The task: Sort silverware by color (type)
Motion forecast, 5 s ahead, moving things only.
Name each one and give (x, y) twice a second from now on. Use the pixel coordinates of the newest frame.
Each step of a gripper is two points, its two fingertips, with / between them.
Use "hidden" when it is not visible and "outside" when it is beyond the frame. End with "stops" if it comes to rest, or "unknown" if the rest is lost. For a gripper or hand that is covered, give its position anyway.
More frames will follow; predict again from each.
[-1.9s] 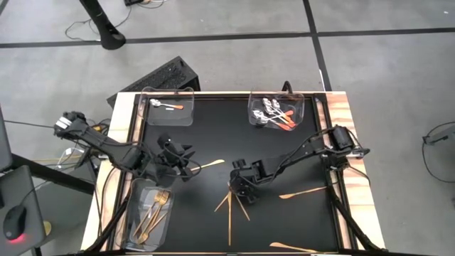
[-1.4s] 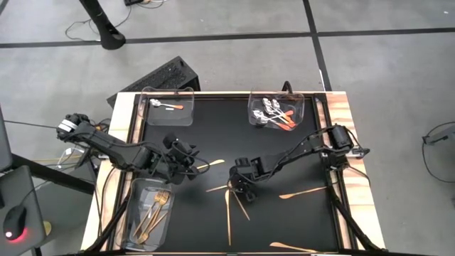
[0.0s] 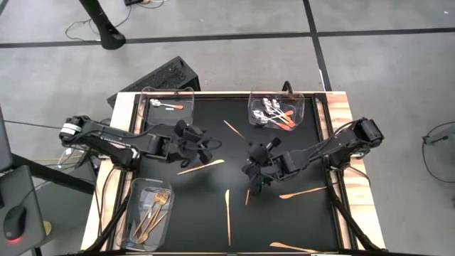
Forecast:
gold fork: (239, 134) (239, 134) (234, 134) (234, 141) (193, 145) (160, 185) (148, 209) (144, 215) stops
left gripper: (207, 131)/(213, 139) (229, 134)/(232, 143) (234, 131)/(236, 140) (237, 136)/(238, 141) (200, 144)/(202, 147) (164, 186)/(162, 188) (158, 204)/(147, 209) (171, 178)/(167, 187) (181, 155)/(182, 162) (186, 150)/(189, 156) (189, 151)/(192, 157)
right gripper: (250, 142)/(248, 144) (247, 142)/(245, 144) (242, 142)/(240, 144) (239, 142)/(237, 145) (241, 146)/(238, 150) (239, 145)/(236, 150) (238, 152)/(235, 158) (244, 171)/(237, 175) (251, 182)/(242, 184) (253, 187)/(246, 187) (254, 192)/(249, 191)

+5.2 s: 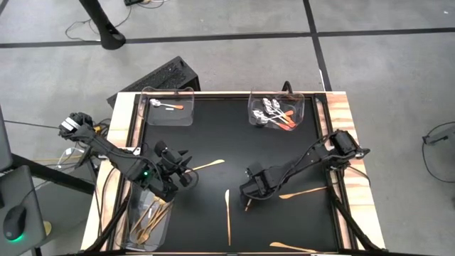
gold fork: (254, 192) (255, 192) (256, 192) (254, 191) (249, 189) (231, 174) (217, 171) (208, 172) (209, 165) stops
left gripper: (189, 150)/(193, 156) (189, 150)/(193, 156) (189, 148)/(193, 155) (189, 146)/(193, 151) (189, 142)/(193, 148) (182, 151)/(186, 157) (194, 152)/(198, 160) (206, 155)/(207, 167) (205, 157)/(208, 170) (209, 154)/(209, 167) (211, 158)/(210, 163)
right gripper: (255, 195)/(251, 194) (256, 194)/(253, 193) (257, 194)/(253, 193) (255, 193)/(251, 192) (247, 188)/(247, 191) (227, 173)/(227, 176) (212, 170)/(212, 173) (204, 171)/(204, 174) (204, 164)/(204, 167) stops

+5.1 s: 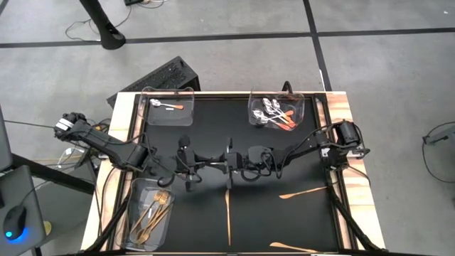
gold fork: (208, 162) (174, 184) (157, 202) (157, 209) stops
left gripper: (211, 159)/(210, 162) (177, 183)/(175, 186) (160, 201)/(156, 204) (163, 199)/(153, 210) (181, 182)/(182, 190) (187, 174)/(190, 183) (186, 171)/(188, 180) (184, 149)/(186, 158) (177, 117)/(175, 125) (171, 101)/(164, 106) (174, 103)/(167, 107)
right gripper: (205, 161)/(205, 166) (213, 156)/(212, 162) (222, 159)/(221, 165) (250, 165)/(250, 173) (277, 185)/(277, 194) (285, 198)/(287, 206) (273, 187)/(274, 196) (243, 151)/(243, 158) (232, 129)/(232, 135) (236, 126)/(235, 132) (240, 123)/(238, 129)

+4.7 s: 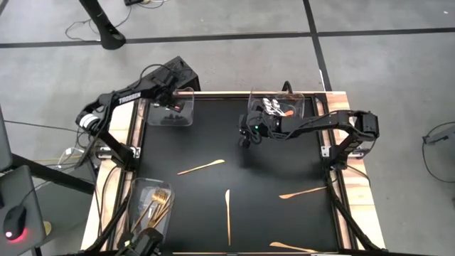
clear plastic container: (167, 107) (169, 109) (171, 111) (176, 114) (177, 114) stops
silver spoon with orange handle: (166, 105) hidden hidden (176, 113) (176, 113) (176, 113) (176, 113) (176, 113) stops
left gripper: (171, 101)/(164, 106) (176, 105)/(169, 108) (181, 107)/(173, 110) (188, 107)/(179, 108) (186, 110)/(176, 109) (183, 113)/(173, 112) stops

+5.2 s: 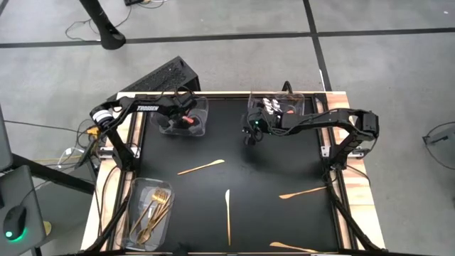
clear plastic container: (180, 115) (182, 123) (182, 124) (182, 124) (183, 123) (183, 122) (183, 119) stops
silver spoon with orange handle: (179, 115) (180, 126) (182, 133) (183, 135) (183, 135) (183, 134) (185, 131) (186, 128) stops
left gripper: (181, 116)/(176, 114) (177, 123)/(173, 121) (176, 126)/(170, 125) (176, 128)/(168, 126) (177, 128)/(169, 127) (178, 128)/(170, 126) (178, 125)/(171, 124) (179, 117)/(171, 116) (180, 113)/(171, 112) (181, 119)/(171, 117) (181, 117)/(172, 116)

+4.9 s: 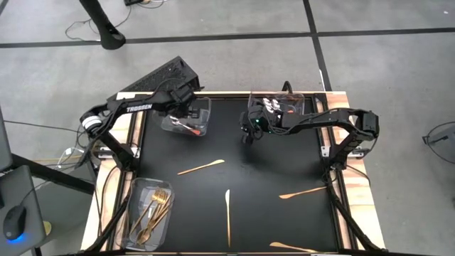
silver spoon with orange handle: (185, 126) (185, 126) (185, 126) (185, 126) (185, 126) (185, 125) (186, 122) (188, 119) (187, 119) (186, 122) (189, 117)
left gripper: (181, 117)/(171, 115) (184, 119)/(174, 117) (187, 121)/(176, 119) (188, 121)/(177, 118) (187, 124)/(176, 121) (186, 124)/(178, 122) (187, 121)/(181, 118) (188, 118)/(184, 116) (188, 120)/(184, 118) (187, 122)/(183, 122) (191, 117)/(187, 116)

